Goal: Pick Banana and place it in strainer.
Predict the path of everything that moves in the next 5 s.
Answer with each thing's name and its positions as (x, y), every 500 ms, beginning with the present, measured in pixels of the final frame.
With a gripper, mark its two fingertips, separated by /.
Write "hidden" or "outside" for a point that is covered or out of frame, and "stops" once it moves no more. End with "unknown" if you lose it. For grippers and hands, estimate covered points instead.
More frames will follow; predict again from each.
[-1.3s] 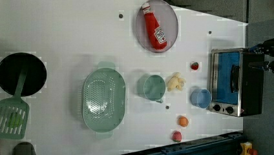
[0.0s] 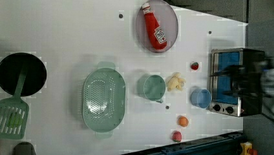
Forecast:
yellow plush peeled banana: (176, 82) (176, 82) (176, 85) (176, 86) (176, 82) (199, 81) (242, 71) (247, 68) (188, 85) (112, 109) (106, 105)
black two-finger gripper: (212, 75)/(223, 93) (189, 77)/(200, 91) (174, 81)/(185, 94) (168, 85)/(178, 94) (168, 83)/(175, 88) (190, 83)/(198, 89) (233, 73)/(242, 81) (235, 70)/(244, 79) (175, 88)/(184, 96) (102, 112)/(111, 119) (100, 105)/(111, 120)

